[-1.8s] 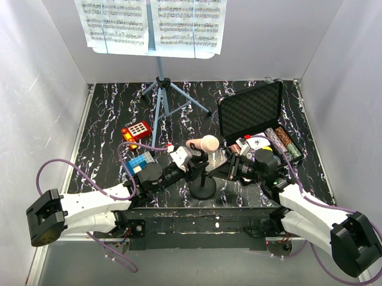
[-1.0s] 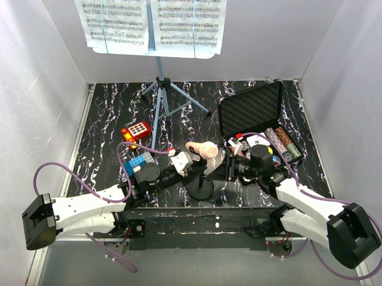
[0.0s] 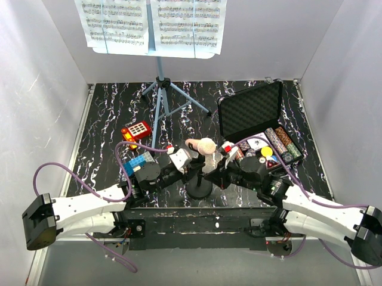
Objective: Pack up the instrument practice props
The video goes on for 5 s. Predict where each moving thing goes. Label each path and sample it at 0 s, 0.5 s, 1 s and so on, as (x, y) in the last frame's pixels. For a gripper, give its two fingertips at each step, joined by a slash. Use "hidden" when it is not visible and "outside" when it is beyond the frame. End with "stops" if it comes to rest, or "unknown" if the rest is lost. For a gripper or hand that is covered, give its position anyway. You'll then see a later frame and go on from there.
pink toy microphone: (201, 145) (197, 141) (196, 140) (196, 141) (199, 145) (196, 145) (193, 145) (190, 144) (189, 143) (191, 140) (191, 135)
black round-base microphone stand: (199, 176) (195, 172) (195, 171) (195, 172) (197, 174) (196, 173) (195, 173) (193, 173) (194, 171) (193, 168) (192, 165)
robot's left gripper: (204, 161)/(205, 163) (201, 157)/(202, 159) (200, 156)/(202, 158) (202, 157)/(203, 159) (202, 159)/(204, 161) (200, 158)/(202, 160) (197, 159)/(199, 160) (195, 158)/(197, 160) (194, 157)/(196, 159) (196, 155)/(198, 157) (196, 151)/(197, 152)
robot's right gripper: (206, 175)/(206, 175) (204, 170)/(204, 170) (203, 168)/(203, 168) (205, 169)/(208, 166) (208, 181)/(221, 171) (206, 172)/(215, 171) (201, 172)/(203, 175) (198, 169)/(199, 171) (198, 169)/(198, 169) (201, 168)/(201, 168) (200, 162)/(200, 162)

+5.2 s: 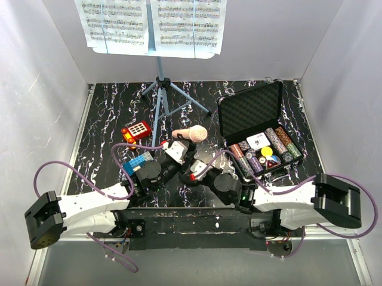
pink toy microphone: (190, 133) (194, 144) (194, 148) (193, 153) (193, 153) (193, 153) (193, 153) (189, 152) (194, 158) (196, 160) (197, 160)
black round-base microphone stand: (191, 164) (192, 171) (194, 173) (194, 175) (194, 175) (194, 175) (194, 175) (193, 175) (195, 179) stops
robot's left gripper: (195, 150)/(197, 151) (197, 159)/(199, 161) (197, 162)/(201, 166) (190, 163)/(200, 174) (183, 163)/(196, 175) (188, 164)/(201, 172) (191, 160)/(202, 165) (192, 161)/(197, 164) (196, 167)/(200, 171) (197, 170)/(201, 175) (189, 164)/(201, 179)
robot's right gripper: (200, 161)/(200, 161) (207, 173)/(220, 160) (211, 177)/(227, 165) (213, 177)/(229, 166) (214, 176)/(231, 166) (215, 173)/(232, 165) (216, 173)/(234, 166) (217, 174)/(234, 167) (213, 177)/(228, 169) (215, 173)/(229, 161) (218, 172)/(233, 161)

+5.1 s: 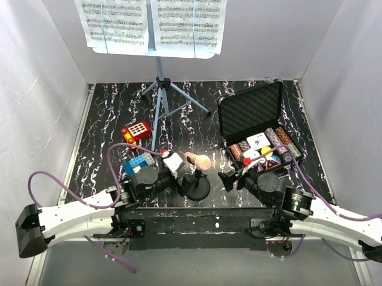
black round-base microphone stand: (197, 181) (197, 181) (197, 181) (197, 181) (197, 181) (197, 181) (195, 183) (195, 184) (195, 184) (192, 182) (190, 178)
robot's left gripper: (184, 164)/(197, 179) (166, 166)/(187, 170) (175, 176)/(193, 182) (189, 175)/(209, 182) (189, 175)/(210, 179) (189, 172)/(206, 174) (190, 173)/(204, 177) (187, 174)/(198, 183) (186, 170)/(201, 181) (194, 169)/(197, 171) (192, 164)/(196, 168)

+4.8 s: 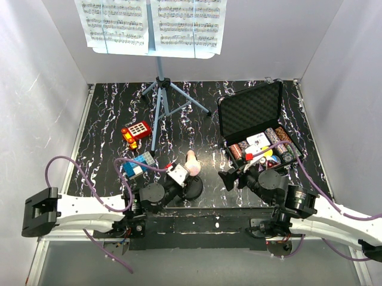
pink toy microphone: (192, 163) (189, 151) (195, 154) (195, 155) (197, 155) (202, 151) (221, 132) (233, 129) (227, 151) (224, 156) (220, 158)
black round-base microphone stand: (190, 181) (189, 172) (193, 177) (193, 178) (193, 178) (193, 177) (192, 173) (183, 165) (171, 158) (148, 142) (113, 123)
robot's left gripper: (192, 168)/(196, 172) (191, 159)/(194, 164) (195, 164)/(197, 168) (196, 165)/(198, 170) (197, 165)/(198, 170) (197, 164)/(198, 169) (196, 163)/(198, 168) (184, 152)/(187, 156) (172, 146)/(177, 149) (146, 127)/(152, 129) (106, 110)/(112, 109)
robot's right gripper: (219, 172)/(234, 161) (218, 174)/(233, 162) (205, 161)/(219, 146) (193, 162)/(205, 145) (187, 153)/(192, 145) (191, 150)/(197, 143) (214, 123)/(223, 118) (223, 123)/(232, 119) (219, 148)/(227, 144) (216, 151)/(224, 146) (211, 152)/(218, 148)

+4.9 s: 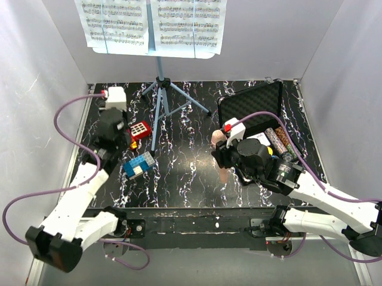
pink toy microphone: (221, 157) (215, 163) (211, 167) (211, 166) (209, 167) (208, 167) (207, 168) (209, 160) (212, 150) (204, 152) (194, 154)
black round-base microphone stand: (116, 122) (98, 130) (95, 138) (95, 141) stops
robot's left gripper: (111, 112)/(118, 112) (91, 113)/(96, 110) (86, 119)/(90, 116) (87, 120)/(91, 117) (86, 125)/(90, 122) (80, 136)/(97, 125) (72, 124)/(92, 109) (123, 96)/(146, 88) (177, 140)/(193, 141) (193, 149)/(200, 154) (200, 158)/(202, 162)
robot's right gripper: (212, 152)/(219, 147) (205, 159)/(211, 155) (202, 162)/(208, 157) (202, 162)/(208, 157) (200, 163)/(206, 158) (199, 163)/(205, 159) (198, 165)/(204, 160) (202, 149)/(208, 147) (205, 142)/(210, 142) (198, 141)/(202, 141) (188, 142)/(192, 142)

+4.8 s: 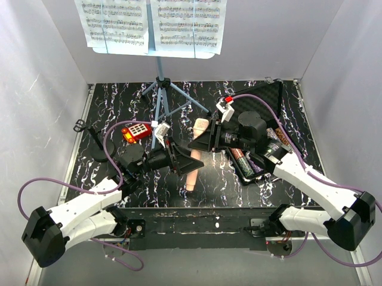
pink toy microphone: (196, 154) (191, 153) (156, 136) (124, 133) (114, 141) (112, 144) (113, 144) (115, 142) (118, 142) stops
robot's left gripper: (199, 156)/(203, 162) (198, 159)/(200, 161) (156, 133)/(162, 131) (118, 139)/(125, 138) (106, 141)/(113, 141) (109, 151)/(116, 151) (109, 148)/(116, 148) (104, 148)/(118, 148) (105, 129)/(122, 124) (141, 132)/(157, 130) (153, 125)/(169, 123)
robot's right gripper: (189, 144)/(193, 143) (187, 143)/(191, 142) (211, 136)/(223, 135) (214, 154)/(226, 152) (216, 159)/(227, 156) (216, 161)/(226, 158) (216, 160)/(227, 157) (216, 160)/(227, 157) (217, 159)/(228, 156) (220, 154)/(233, 153) (220, 154)/(234, 153)

